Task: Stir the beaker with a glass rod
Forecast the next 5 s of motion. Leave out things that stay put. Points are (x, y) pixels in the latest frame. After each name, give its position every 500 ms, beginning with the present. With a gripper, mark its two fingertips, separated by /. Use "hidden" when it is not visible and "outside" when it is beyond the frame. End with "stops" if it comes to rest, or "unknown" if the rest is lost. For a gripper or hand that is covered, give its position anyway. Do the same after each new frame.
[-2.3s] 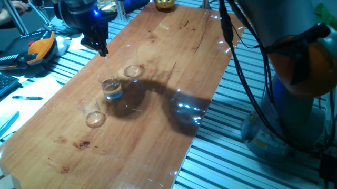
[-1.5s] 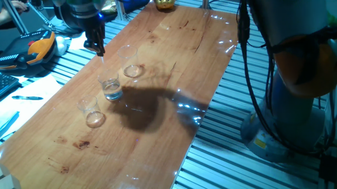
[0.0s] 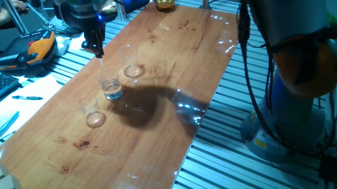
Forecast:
gripper: (99, 55)/(100, 53) (100, 55)/(102, 54) (100, 55)/(102, 54) (99, 52)/(101, 50) (101, 51)/(102, 49) (101, 55)/(103, 54) (102, 56)/(104, 55) (103, 55)/(105, 54) (104, 56)/(106, 54) stops

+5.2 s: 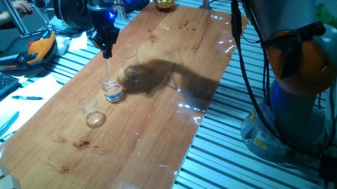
gripper: (106, 57)/(108, 56) (107, 57)/(109, 56) (109, 57)/(111, 56) (110, 56)/(111, 55) (112, 55)/(114, 54) (113, 54)/(115, 54) stops

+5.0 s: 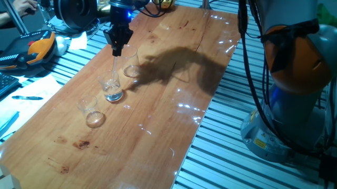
gripper: (115, 55)/(117, 55) (113, 55)/(119, 54) (112, 54)/(121, 52) (111, 49)/(118, 46) (111, 40)/(112, 40) (109, 33)/(109, 33) stops

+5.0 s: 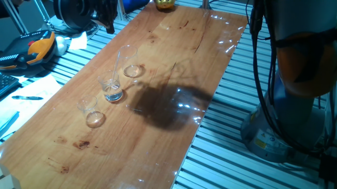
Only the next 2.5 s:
gripper: (111, 31)/(111, 31) (111, 31)/(111, 31) (111, 31)/(111, 31) (111, 31)/(111, 31) (113, 37)/(113, 37) (114, 38)/(114, 38)

